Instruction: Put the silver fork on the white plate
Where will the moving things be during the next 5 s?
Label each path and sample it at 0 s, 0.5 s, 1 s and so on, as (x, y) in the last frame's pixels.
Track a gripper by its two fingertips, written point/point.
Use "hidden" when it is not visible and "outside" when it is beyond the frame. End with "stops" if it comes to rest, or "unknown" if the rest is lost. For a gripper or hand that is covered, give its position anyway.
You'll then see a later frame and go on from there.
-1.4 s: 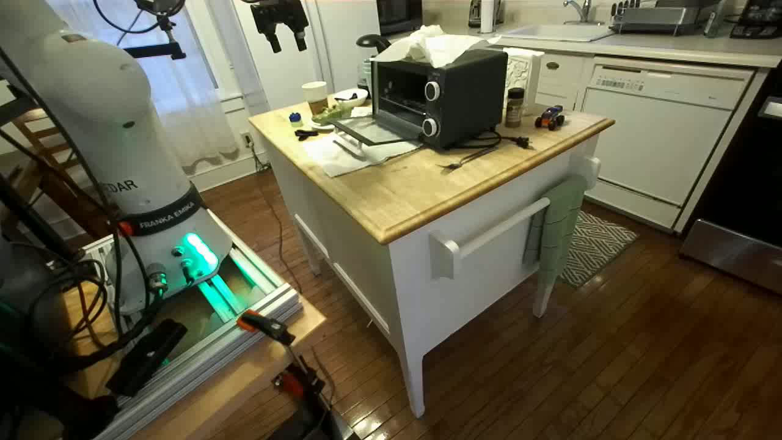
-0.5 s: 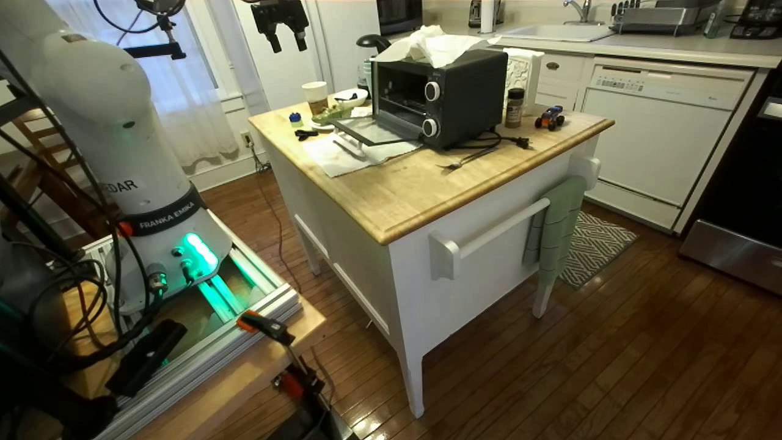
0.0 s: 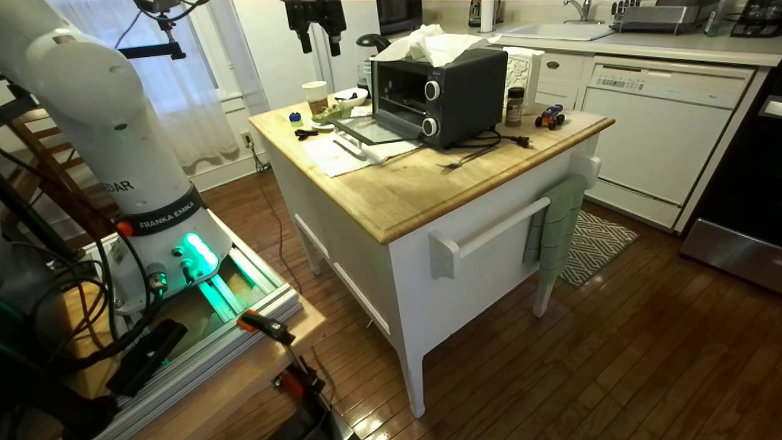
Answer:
silver fork: (468, 158) (468, 158) (468, 158) (468, 158) (468, 158) (468, 158) (468, 158) (468, 158) (468, 158) (468, 158) (447, 149)
gripper: (336, 55)/(310, 53) (370, 67)/(341, 60) (422, 100)/(393, 95) (460, 135)/(433, 130) (465, 137)/(438, 131) (461, 141)/(436, 132) (468, 157)/(444, 148) (477, 161)/(460, 154) (475, 159)/(461, 153) (470, 159)/(466, 158) (457, 158)/(455, 157)

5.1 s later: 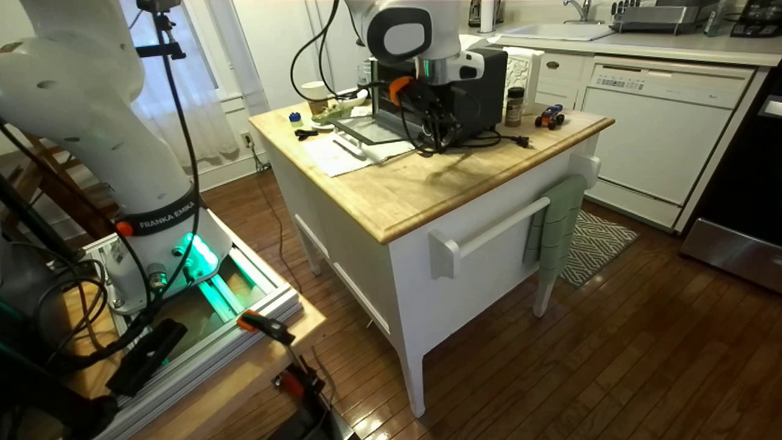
silver fork: (440, 145) (397, 111) (357, 81) (337, 73) (317, 66) (314, 67) (317, 71) (323, 83) (331, 101) (335, 106) (335, 106)
gripper: (443, 153)/(440, 151) (382, 127)/(379, 125) (356, 79)/(352, 77) (331, 57)/(327, 54) (312, 61)/(309, 59) (315, 68)/(313, 67) (316, 67)/(314, 66) (326, 83)/(324, 82) (336, 105)/(333, 104) stops

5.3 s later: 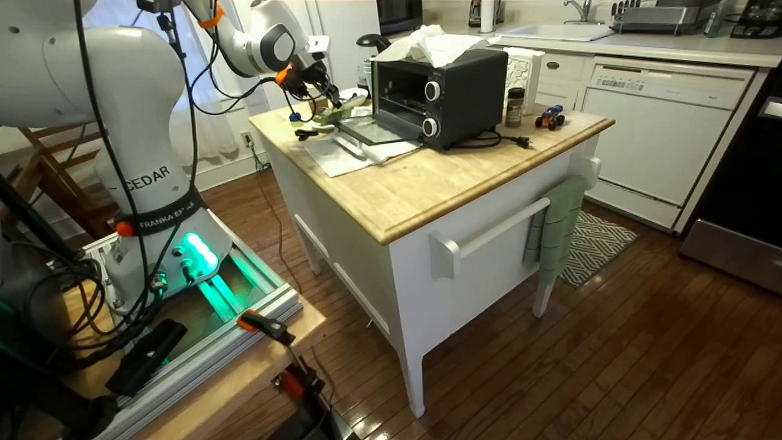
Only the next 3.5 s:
gripper: (338, 105)/(337, 105) (343, 110)/(341, 109) (347, 112)/(346, 111) (351, 114)/(348, 112) (351, 114)/(343, 107) (353, 97)/(341, 88) (336, 67)/(320, 59) (327, 63)/(310, 59)

